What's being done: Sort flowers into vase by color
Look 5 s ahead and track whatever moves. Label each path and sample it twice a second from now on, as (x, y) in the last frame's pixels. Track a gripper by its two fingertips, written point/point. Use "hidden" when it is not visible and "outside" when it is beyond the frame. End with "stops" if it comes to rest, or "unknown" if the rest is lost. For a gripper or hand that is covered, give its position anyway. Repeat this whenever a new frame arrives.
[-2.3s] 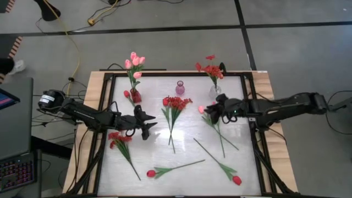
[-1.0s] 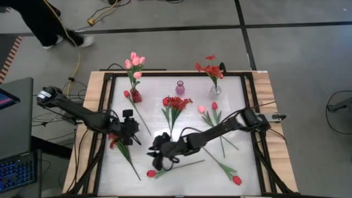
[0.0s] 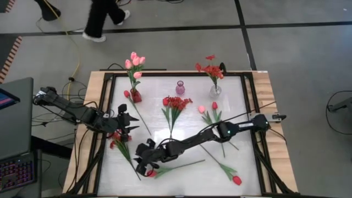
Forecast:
red flower bunch: (176, 112) (176, 112) (176, 112) (176, 112) (176, 112) (176, 112) (176, 112) (176, 109) (176, 106) (180, 101) (202, 90)
robot's right gripper: (134, 159)/(136, 154) (154, 139)/(157, 135) (172, 123)/(175, 119) (174, 117)/(178, 114) (171, 116)/(175, 115) (169, 118)/(176, 116) (172, 121)/(178, 119) (172, 124)/(177, 123) (181, 121)/(181, 121) (180, 113)/(181, 113) (199, 105)/(199, 105)

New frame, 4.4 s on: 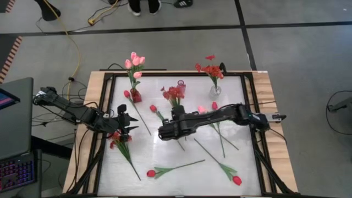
red flower bunch: (175, 103) (197, 92) (219, 82) (236, 75) (233, 84) (229, 93) (236, 79) (264, 63) (236, 56) (238, 52) (240, 52)
robot's left gripper: (138, 121)/(139, 126) (138, 120)/(139, 126) (149, 115)/(149, 121) (160, 112)/(162, 117) (166, 110)/(167, 115) stops
robot's right gripper: (180, 115)/(181, 115) (194, 107)/(194, 106) (222, 95)/(223, 94) (236, 91)/(237, 91) (238, 93)/(238, 93) (230, 107)/(230, 107) (234, 96)/(234, 96) (253, 77)/(253, 77) (227, 76)/(227, 76) (227, 65)/(228, 65) (235, 68)/(236, 68)

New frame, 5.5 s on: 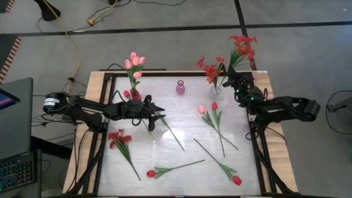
red flower bunch: (239, 53) (232, 56) (224, 59) (218, 63) (214, 66) (214, 66) (215, 66) (213, 68) (213, 69) (214, 70) (216, 71)
robot's right gripper: (230, 67)/(230, 67) (224, 70)/(225, 70) (220, 73)/(221, 73) (216, 78)/(217, 77) (214, 81)/(215, 81) (214, 82)/(215, 81) (213, 82)/(216, 80) (213, 82)/(218, 79) (214, 80)/(219, 77) (223, 84)/(227, 81) (229, 89)/(232, 86)

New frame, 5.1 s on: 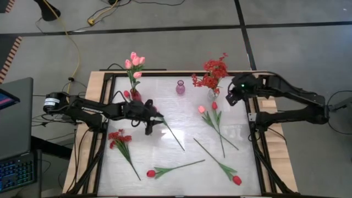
red flower bunch: (122, 145) (122, 145) (122, 145) (122, 145) (122, 145) (122, 145) (122, 145) (128, 141) (143, 130) (157, 119) (175, 112)
robot's left gripper: (164, 117)/(164, 121) (151, 123)/(152, 128) (131, 143)/(135, 146) (129, 161)/(132, 161) (132, 169)/(135, 169) (132, 165)/(134, 165) (130, 165)/(135, 166) (129, 165)/(135, 166) (132, 164)/(132, 164) (143, 151)/(143, 151) (160, 121)/(160, 121)
robot's right gripper: (229, 92)/(232, 89) (220, 107)/(223, 104) (205, 131)/(205, 127) (207, 145)/(206, 140) (207, 147)/(206, 142) (207, 147)/(206, 142) (207, 147)/(206, 142) (207, 147)/(206, 142) (207, 147)/(206, 142) (207, 147)/(205, 142) (217, 128)/(216, 122)

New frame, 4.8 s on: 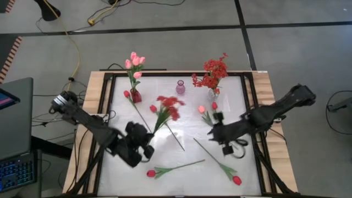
red flower bunch: (166, 113) (189, 110) (203, 109) (210, 110) (216, 110) (216, 108) (225, 100) (238, 83) (241, 80) (240, 79) (236, 79)
robot's left gripper: (153, 135)/(153, 135) (176, 122)/(176, 122) (196, 127)/(196, 127) (202, 122)/(202, 122) (201, 119)/(201, 119) (201, 116)/(201, 116) (194, 106)/(195, 113) (189, 104)/(191, 112) stops
robot's right gripper: (209, 140)/(208, 134) (223, 117)/(223, 112) (211, 118)/(211, 113) (205, 124)/(204, 114) (203, 121)/(201, 111) (202, 115)/(202, 113) (211, 105)/(211, 104) (227, 90)/(228, 89) (230, 84)/(231, 83) (226, 84)/(227, 83) (223, 84)/(224, 83)

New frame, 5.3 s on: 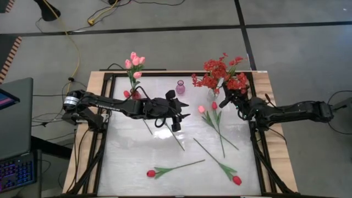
red flower bunch: (233, 79) (227, 79) (222, 79) (220, 80) (218, 81) (217, 83) stops
robot's left gripper: (188, 105)/(190, 113) (188, 106)/(190, 113) (188, 107)/(189, 115) (188, 108)/(189, 116) (187, 110)/(189, 118) (187, 110)/(188, 118) (186, 110)/(187, 118) (179, 121)/(180, 129) (172, 141)/(171, 148) (165, 139)/(164, 146) (154, 133)/(154, 139)
robot's right gripper: (222, 84)/(223, 83) (220, 85)/(221, 85) (217, 88)/(217, 88) (216, 90)/(217, 89) (212, 89)/(217, 86) (212, 92)/(218, 87) (215, 106)/(219, 100) (212, 123)/(215, 116) (211, 145)/(215, 139) (208, 143)/(213, 136) (206, 129)/(211, 124)

